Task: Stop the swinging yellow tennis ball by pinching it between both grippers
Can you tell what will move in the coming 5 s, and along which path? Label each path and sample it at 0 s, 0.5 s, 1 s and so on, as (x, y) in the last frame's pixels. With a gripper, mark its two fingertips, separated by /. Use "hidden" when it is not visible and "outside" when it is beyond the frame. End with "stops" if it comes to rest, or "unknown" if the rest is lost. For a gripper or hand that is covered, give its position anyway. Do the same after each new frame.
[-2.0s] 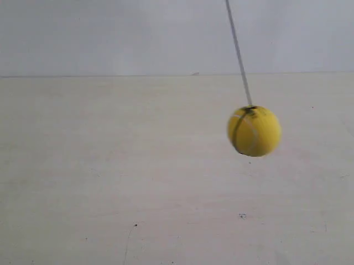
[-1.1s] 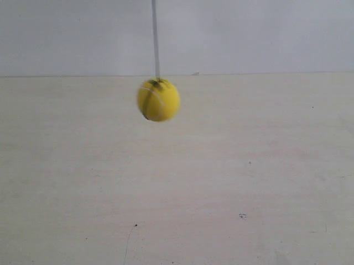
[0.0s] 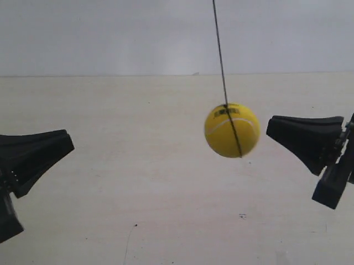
yellow tennis ball: (232, 130) (131, 114) (192, 124) (171, 130) (166, 130) (178, 129) (188, 132) (172, 135) (170, 137) (168, 143) (169, 144)
robot's left gripper: (74, 135)/(75, 137) (117, 150)/(118, 152) (134, 124)/(135, 127) (142, 132)/(143, 136) (143, 136)/(144, 140) (146, 144)/(147, 147) (146, 144)/(147, 148) (146, 145)/(147, 148) (146, 145)/(147, 149) (146, 145)/(147, 149) (147, 149)/(148, 152)
robot's right gripper: (265, 123)/(265, 123) (232, 141)/(232, 141) (218, 136)/(218, 136) (217, 138)/(217, 138) (215, 141)/(215, 141) (182, 164)/(182, 164) (183, 158)/(183, 158) (184, 157)/(184, 157) (187, 145)/(187, 145) (188, 141)/(188, 141) (188, 141)/(188, 141)

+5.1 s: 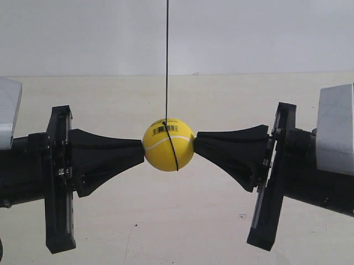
yellow tennis ball: (169, 145) (169, 144) (176, 151) (187, 164) (188, 172) (173, 164) (172, 164) (174, 166) (175, 175) (174, 182) (174, 184)
robot's left gripper: (147, 149)/(148, 152) (147, 149)/(148, 152) (147, 149)/(148, 152) (135, 134)/(136, 136) (129, 132)/(131, 134) (145, 144)/(146, 147) (149, 160)/(150, 164) (149, 160)/(150, 164) (150, 165)/(150, 168) (150, 171)/(151, 175) (150, 171)/(151, 175)
robot's right gripper: (188, 141)/(188, 141) (188, 141)/(188, 141) (189, 141)/(189, 141) (220, 133)/(220, 133) (227, 131)/(227, 131) (200, 158)/(200, 158) (196, 158)/(196, 158) (195, 158)/(195, 158) (195, 158)/(195, 158) (194, 168)/(194, 168) (194, 168)/(194, 168)

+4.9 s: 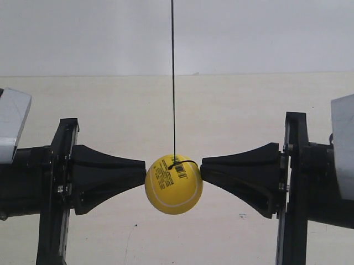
yellow tennis ball: (174, 184) (174, 182) (179, 180) (177, 174) (170, 166) (174, 182) (170, 168) (172, 184) (166, 168) (174, 184) (164, 170)
robot's left gripper: (150, 171)/(151, 175) (150, 171)/(151, 175) (131, 132)/(132, 134) (77, 122)/(79, 123) outside outside outside outside outside outside outside
robot's right gripper: (194, 168)/(194, 168) (194, 168)/(194, 168) (235, 132)/(235, 132) (270, 129)/(270, 129) (323, 81)/(323, 81) outside outside stops

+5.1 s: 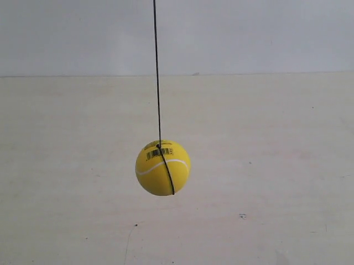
yellow tennis ball: (163, 168) (164, 171) (162, 172) (159, 173) (156, 174) (170, 182) (174, 193) (158, 175) (169, 187) (164, 184) (168, 187)

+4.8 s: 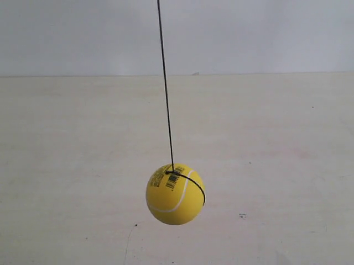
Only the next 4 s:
yellow tennis ball: (175, 194) (157, 178) (164, 180) (154, 182) (159, 178) (155, 181) (153, 183) (155, 183) (150, 188)

